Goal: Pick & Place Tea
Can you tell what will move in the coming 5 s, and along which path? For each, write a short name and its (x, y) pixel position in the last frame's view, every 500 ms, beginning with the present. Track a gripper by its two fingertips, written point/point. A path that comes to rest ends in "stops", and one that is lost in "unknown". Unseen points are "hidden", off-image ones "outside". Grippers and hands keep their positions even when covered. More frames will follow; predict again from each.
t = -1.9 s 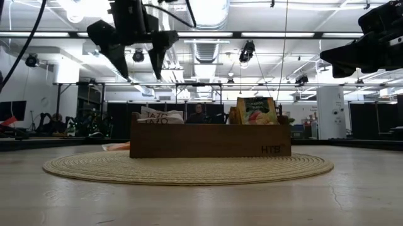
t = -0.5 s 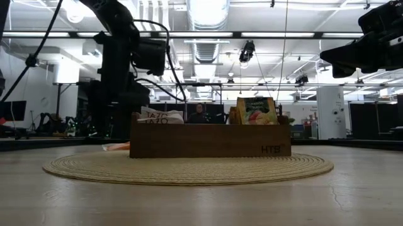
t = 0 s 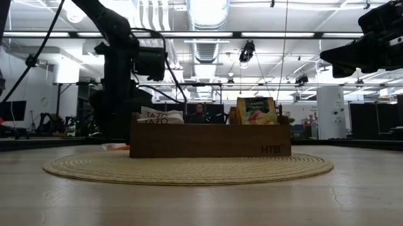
orange and white tea packet: (118, 147) (120, 142) (129, 134) (134, 126) (148, 104) (152, 102) (157, 99) (160, 99) (160, 103) (161, 111) (161, 120)
robot's left gripper: (110, 139)/(128, 142) (113, 146)/(129, 147) (130, 128)/(139, 128) (136, 127)/(136, 127) (159, 91)/(159, 91) (167, 62)/(167, 62) (166, 90)/(166, 90) (167, 99)/(167, 99) (169, 99)/(169, 100) (169, 98)/(168, 101) (162, 102)/(160, 104)

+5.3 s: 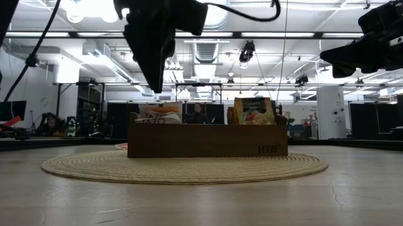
robot's left gripper: (159, 92)/(157, 90) (185, 78)/(183, 72) (168, 99)/(161, 91) (152, 128)/(146, 126) (152, 125)/(146, 123) (154, 117)/(149, 118) (162, 114)/(160, 117) (159, 108)/(156, 107) (151, 85)/(149, 87) (125, 109)/(130, 110) (125, 126)/(133, 126)

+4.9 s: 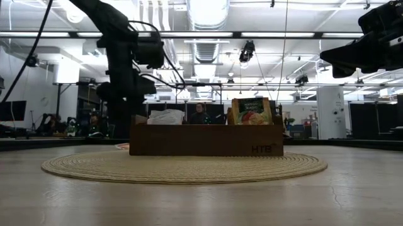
orange and white tea packet: (128, 146) (130, 146) hidden hidden (173, 76) (173, 83) (168, 99) (159, 120) (155, 130) stops
robot's left gripper: (124, 125)/(132, 125) (126, 137)/(133, 139) (128, 143)/(131, 144) (134, 130)/(134, 130) (157, 84)/(157, 84) (172, 55)/(172, 55) (166, 82)/(166, 82) (160, 102)/(160, 102) (158, 113)/(158, 113) (158, 102)/(157, 103) (155, 84)/(150, 92)

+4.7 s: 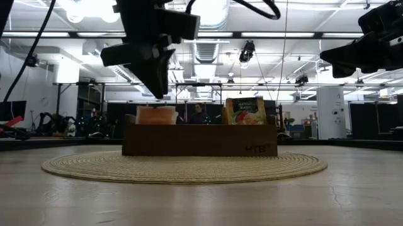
orange and white tea packet: hidden hidden hidden hidden hidden hidden hidden hidden (170, 69) (171, 71) (164, 94)
robot's left gripper: (165, 93)/(161, 97) (149, 69)/(146, 75) (132, 81)/(139, 82) (120, 117)/(129, 117) (124, 140)/(133, 140) (123, 142)/(131, 142) (127, 141)/(128, 141) (154, 99)/(154, 99) (169, 55)/(169, 55) (171, 62)/(171, 62) (163, 80)/(163, 80)

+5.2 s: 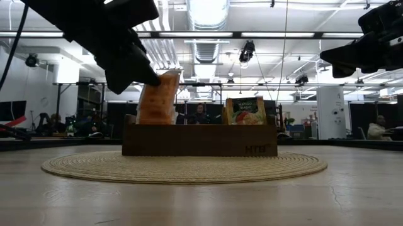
orange and white tea packet: (159, 98) (159, 107) (159, 116) (154, 128) (147, 128) stops
robot's left gripper: (159, 81)/(159, 81) (160, 92)/(160, 92) (161, 100)/(161, 100) (156, 120)/(156, 120) (151, 117)/(151, 121) (142, 94)/(144, 106) (140, 91)/(141, 101) (144, 74)/(152, 77) (149, 97)/(159, 99) (141, 133)/(152, 132) (142, 141)/(153, 139)

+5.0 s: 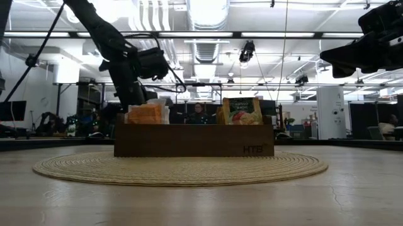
yellow mango tea packet: hidden hidden hidden (166, 106) (172, 92) (178, 78) (181, 71) (187, 74) (190, 73) (187, 71) (183, 69)
robot's left gripper: (142, 141)/(153, 139) (139, 155)/(144, 155) (148, 124)/(148, 124) (161, 89)/(161, 89) (166, 84)/(166, 84) (173, 61)/(173, 61) (176, 52)/(176, 52) (182, 54)/(182, 54) (185, 57)/(185, 57) (183, 51)/(183, 51) (179, 51)/(179, 51)
robot's right gripper: (321, 56)/(321, 56) (321, 56)/(321, 56) (321, 56)/(321, 56) (321, 56)/(321, 56) (321, 56)/(321, 56) (321, 30)/(321, 30) (322, 14)/(321, 16) (306, 22)/(297, 38) (249, 20)/(244, 38) (185, 44)/(186, 58) (183, 67)/(183, 67)

